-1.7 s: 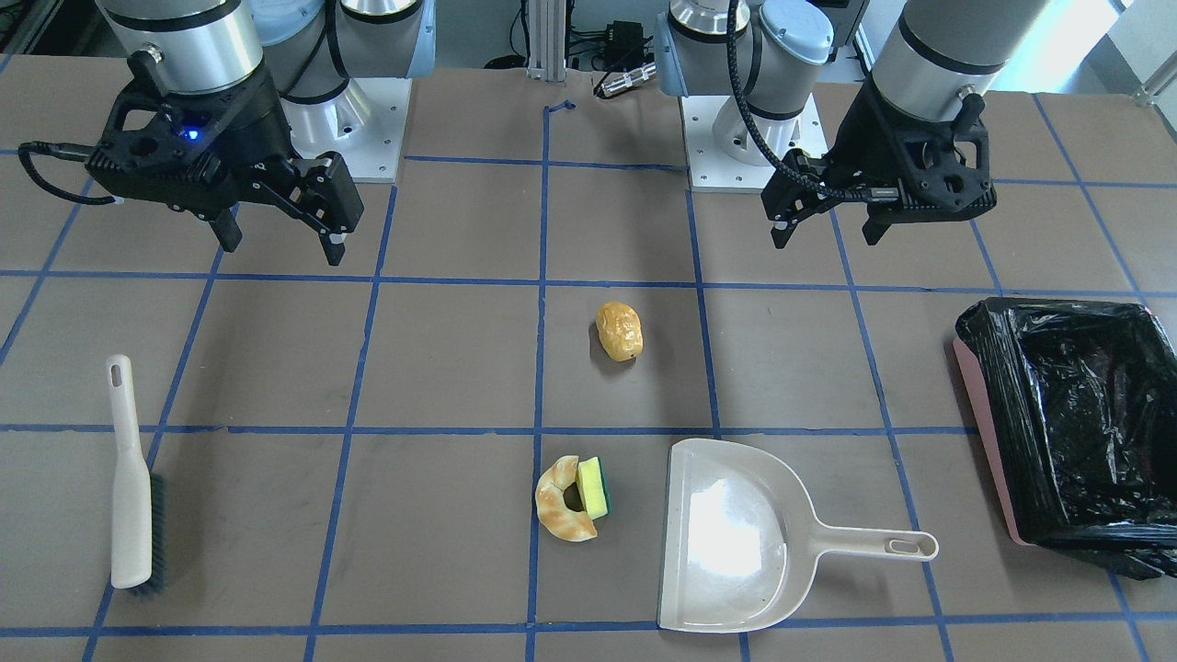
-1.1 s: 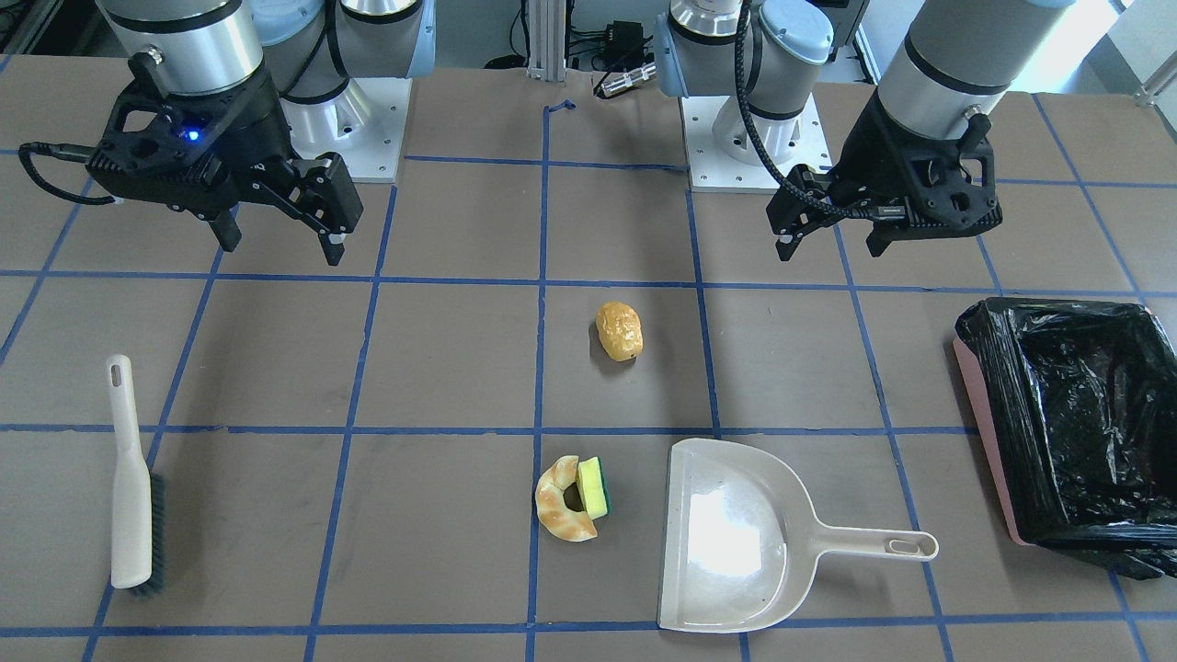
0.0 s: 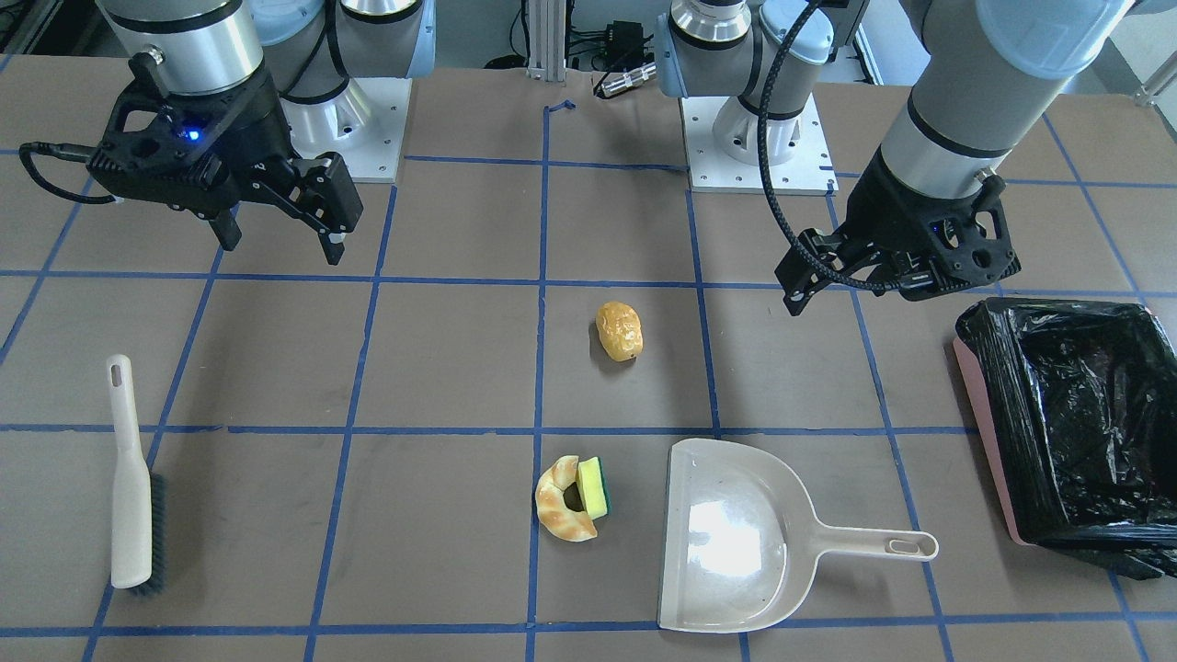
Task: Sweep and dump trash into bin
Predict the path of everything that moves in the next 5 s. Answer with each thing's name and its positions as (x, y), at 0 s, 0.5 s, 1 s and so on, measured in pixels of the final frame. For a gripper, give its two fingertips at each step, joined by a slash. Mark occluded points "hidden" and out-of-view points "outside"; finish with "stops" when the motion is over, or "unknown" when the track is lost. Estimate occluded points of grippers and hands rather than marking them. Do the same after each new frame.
white hand brush: (132, 485) (132, 485) (132, 485) (132, 485) (132, 485) (132, 485) (132, 485) (136, 487) (142, 489) (176, 488) (289, 478)
beige dustpan: (758, 535) (758, 535) (758, 535) (758, 535) (758, 535) (758, 535) (758, 535) (747, 536) (734, 536) (722, 537) (715, 539)
robot's left gripper: (868, 291)/(793, 309) (874, 307)/(821, 354) (876, 357)/(866, 426) (871, 445)/(875, 522) (882, 504)/(890, 582) (877, 514)/(890, 591) (870, 516)/(882, 587) (870, 540)/(874, 567) (873, 538)/(879, 566) (830, 507)/(835, 534) (836, 483)/(841, 510)
robot's right gripper: (334, 258)/(240, 245) (334, 258)/(240, 245) (309, 264)/(216, 249) (180, 287)/(90, 279) (131, 345)/(49, 371) (141, 385)/(69, 422) (153, 371)/(85, 406) (152, 376)/(100, 402) (134, 389)/(113, 399) (148, 385)/(124, 392) (291, 365)/(267, 366)

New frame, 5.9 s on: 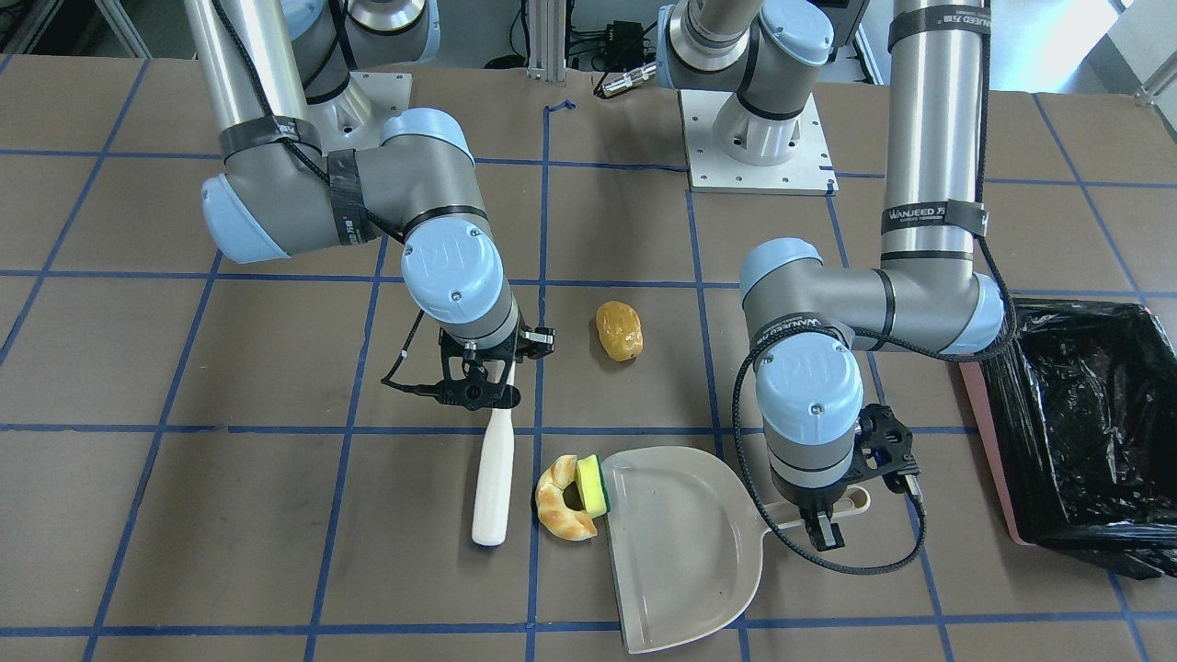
white hand brush: (495, 460) (562, 483) (595, 483) (552, 436) (508, 388) (526, 357) (561, 331) (593, 329) (623, 349) (622, 371) (536, 399)
beige dustpan: (701, 542) (701, 542) (708, 533) (732, 501) (756, 469) (747, 422) (729, 370) (722, 347) stops
yellow-brown potato: (620, 331) (620, 331) (620, 331) (620, 331) (620, 331) (620, 331) (620, 331) (632, 331) (656, 332) (665, 333) (633, 334)
curved croissant: (561, 500) (619, 522) (666, 527) (689, 497) (712, 467) (705, 424) (690, 377) (687, 356) stops
yellow-green sponge: (590, 485) (653, 509) (704, 517) (728, 489) (752, 461) (744, 416) (726, 367) (720, 344) stops
robot's left gripper: (807, 503)/(816, 528) (805, 501)/(814, 526) (806, 503)/(815, 528) (822, 501)/(829, 527) (874, 461)/(880, 487) (847, 374)/(852, 397) (816, 335)/(820, 355) stops
robot's right gripper: (520, 355)/(501, 354) (584, 390)/(566, 393) (605, 397)/(587, 401) (547, 356)/(527, 357) (534, 294)/(514, 290) (578, 236)/(560, 230) (610, 220)/(593, 215) (621, 253)/(604, 251) (655, 268)/(637, 271) (639, 287)/(621, 288) (551, 303)/(532, 304)

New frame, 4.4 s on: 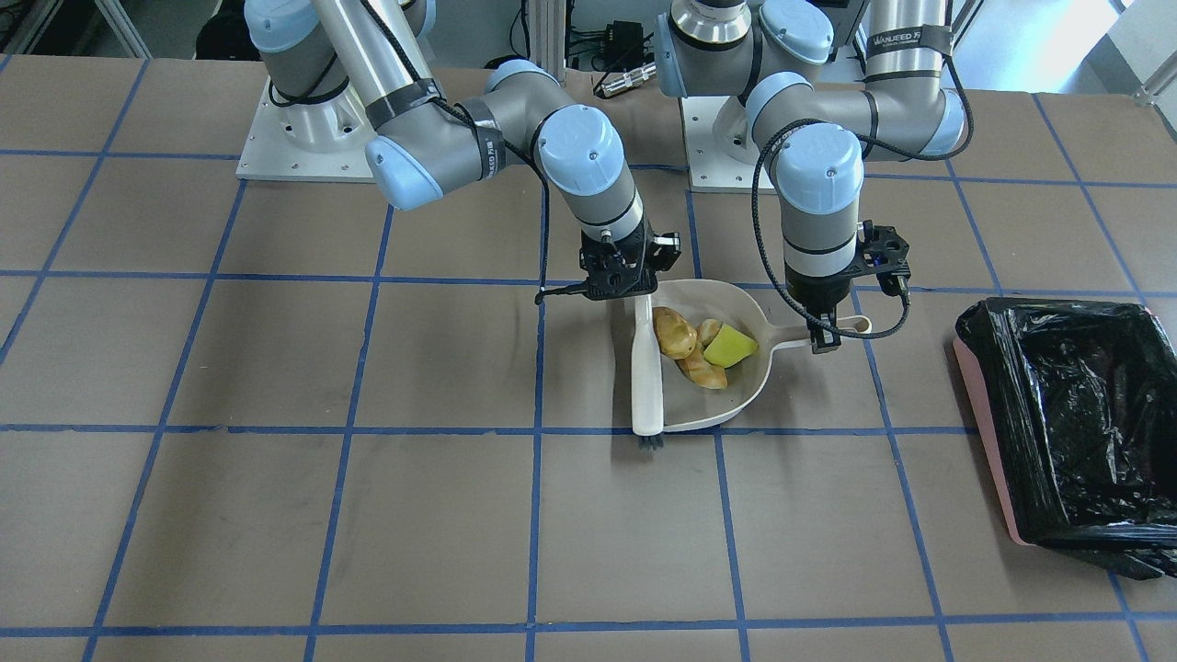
white hand brush: (645, 364) (560, 391) (512, 403) (552, 378) (591, 354) (621, 337) (617, 347) (614, 357) (540, 389) (398, 444) (268, 486)
beige dustpan: (725, 353) (719, 353) (716, 353) (716, 354) (717, 354) (717, 355) (717, 357) (717, 358) (712, 354) (742, 355) (840, 358)
yellow-brown potato: (673, 333) (642, 334) (623, 335) (635, 336) (647, 337) (663, 340) (695, 346) (727, 353) (736, 350) (779, 350) (824, 353)
curved croissant: (701, 359) (692, 360) (687, 361) (688, 361) (690, 362) (692, 363) (692, 364) (693, 365) (688, 362) (720, 364) (822, 368)
yellow-green sponge: (730, 346) (723, 348) (718, 350) (720, 350) (721, 351) (722, 351) (717, 352) (713, 353) (708, 349) (744, 348) (848, 350)
robot's left gripper: (815, 332)/(820, 351) (812, 334)/(816, 353) (807, 336)/(811, 355) (806, 336)/(810, 355) (806, 336)/(811, 355) (808, 338)/(813, 357) (809, 338)/(813, 357) (809, 338)/(813, 358) (804, 338)/(808, 358) (831, 334)/(838, 357) (982, 333)/(994, 359)
robot's right gripper: (653, 278)/(635, 280) (581, 298)/(562, 299) (510, 290)/(490, 290) (563, 224)/(545, 219) (624, 221)/(607, 218) (659, 250)/(642, 250) (679, 258)/(661, 260) (645, 273)/(627, 273) (584, 285)/(566, 283) (439, 338)/(417, 337) (258, 381)/(234, 380)

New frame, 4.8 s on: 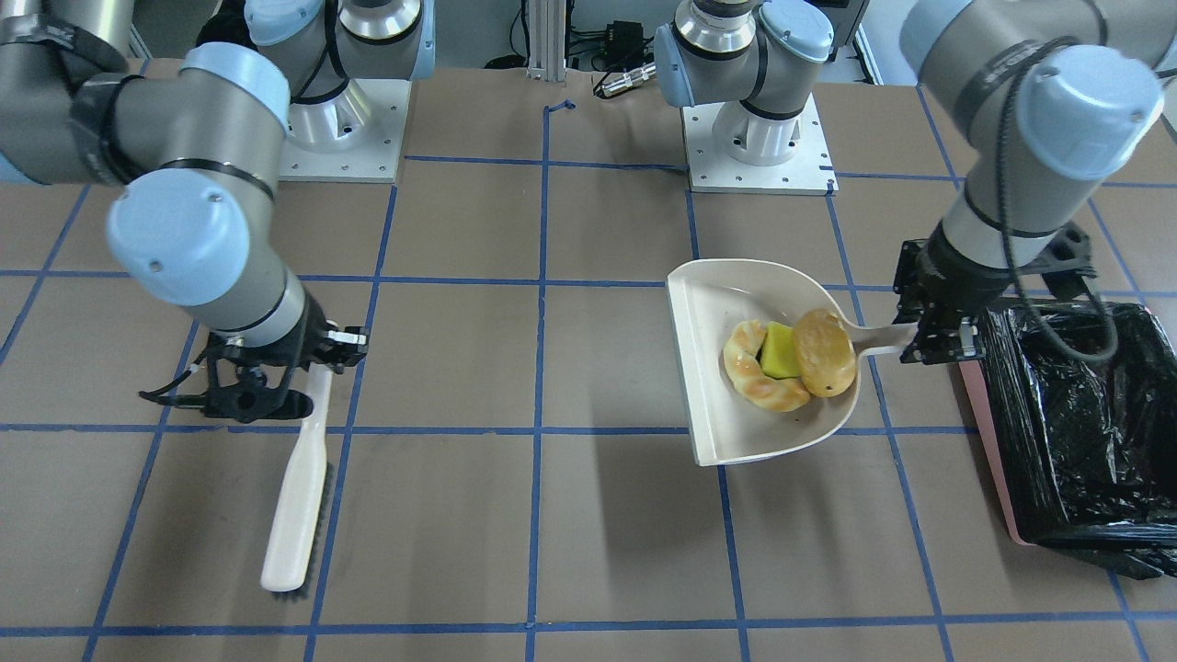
white hand brush: (300, 480) (226, 495) (152, 510) (116, 512) (121, 501) stops
beige dustpan: (778, 359) (922, 356) (1067, 354) (1156, 372) (1173, 406) (1173, 428) (1173, 449) (1173, 474) (1172, 501) (1132, 472) (1020, 503)
yellow-brown potato: (824, 353) hidden hidden hidden hidden hidden hidden (1033, 366) stops
curved croissant: (758, 370) (907, 366) (1057, 362) (1149, 376) (1155, 403) (1119, 416) (1082, 428) (1054, 438) (1054, 438) (1054, 438) hidden
yellow-green sponge: (783, 351) (934, 348) (1084, 344) (1164, 342) hidden hidden hidden (1098, 427) (1098, 427) (1098, 427) hidden
robot's left gripper: (904, 335)/(914, 360) (1082, 326)/(1097, 352) outside outside outside outside outside outside outside outside outside
robot's right gripper: (336, 365)/(313, 365) (184, 398)/(160, 398) (150, 417)/(127, 417) (159, 410)/(137, 411) (161, 402)/(140, 402) (148, 400)/(101, 400) (120, 380)/(35, 377) (78, 302)/outside (120, 246)/(17, 238) (281, 247)/(183, 229) (346, 281)/(245, 275)

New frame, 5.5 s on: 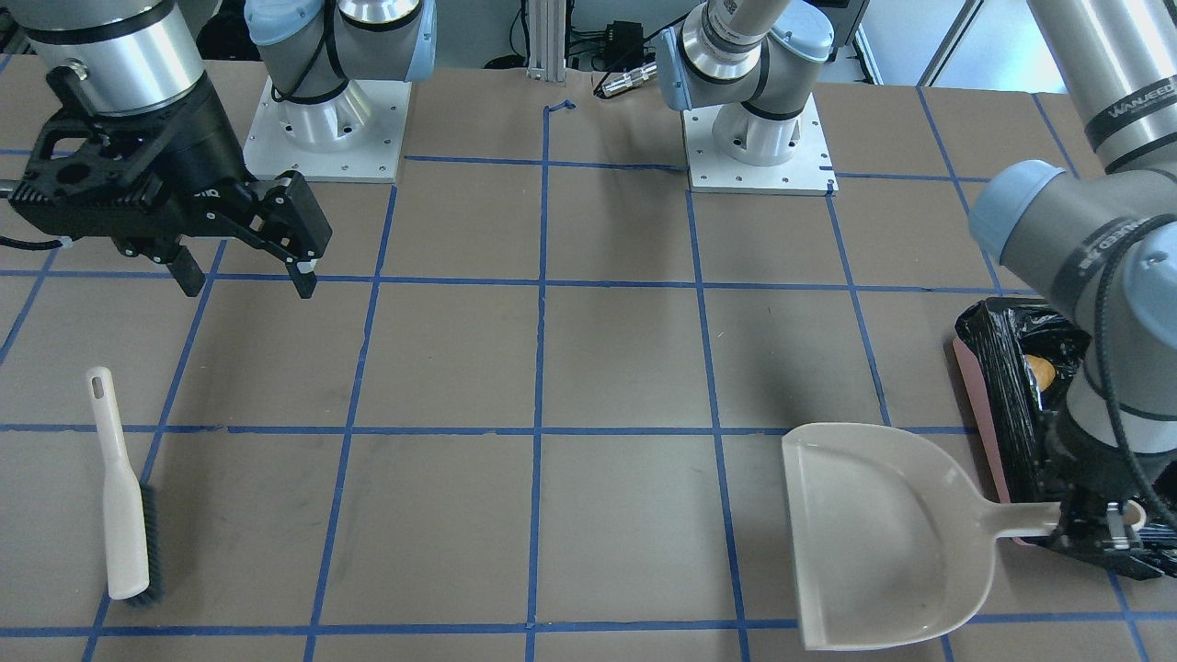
beige dustpan: (910, 533) (866, 536) (822, 539) (778, 542) (771, 531) stops
robot's left gripper: (1053, 513)/(1066, 544) (933, 532)/(943, 561) (903, 539)/(910, 567) (883, 529)/(890, 556) (875, 518)/(880, 544) (877, 525)/(883, 551) (881, 522)/(887, 551) (880, 506)/(890, 552) (924, 452)/(907, 490) (941, 383)/(881, 423) (903, 355)/(837, 391)
robot's right gripper: (311, 291)/(208, 289) (289, 286)/(186, 285) (284, 282)/(177, 286) (287, 289)/(180, 294) (285, 299)/(181, 297) (287, 299)/(185, 296) (291, 293)/(190, 291) stops

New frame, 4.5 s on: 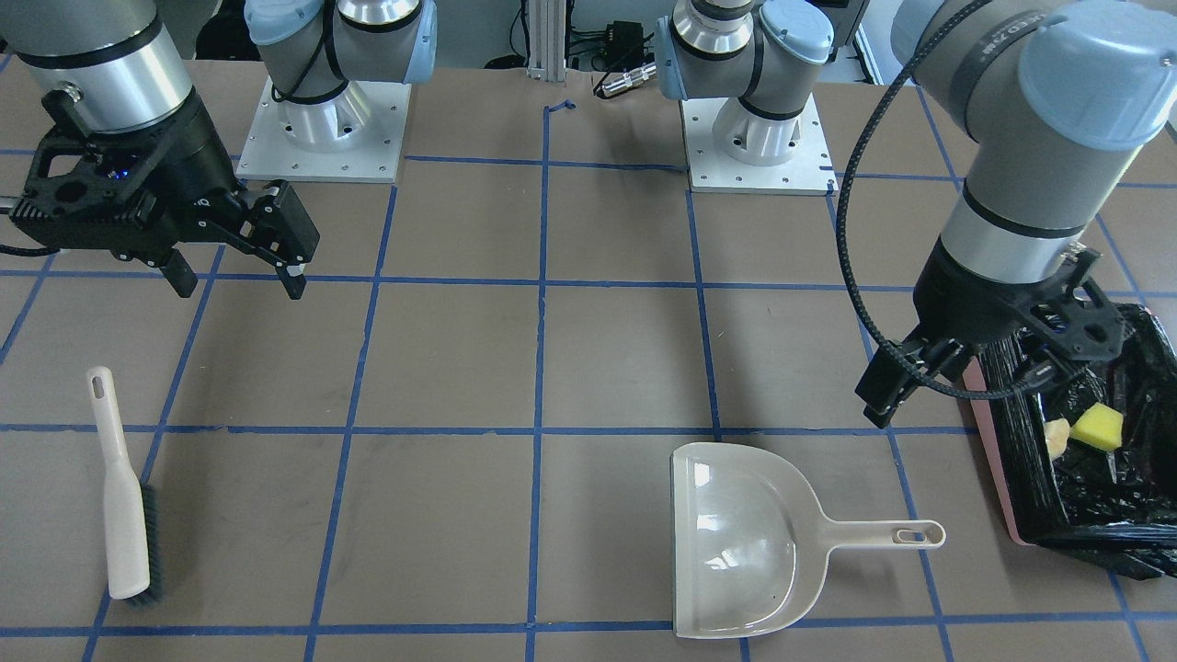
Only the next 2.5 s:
robot's left gripper: (940, 383)/(880, 423) (902, 355)/(836, 390) (861, 290)/(779, 294) (848, 264)/(764, 259) (857, 261)/(774, 259) (877, 253)/(793, 257)

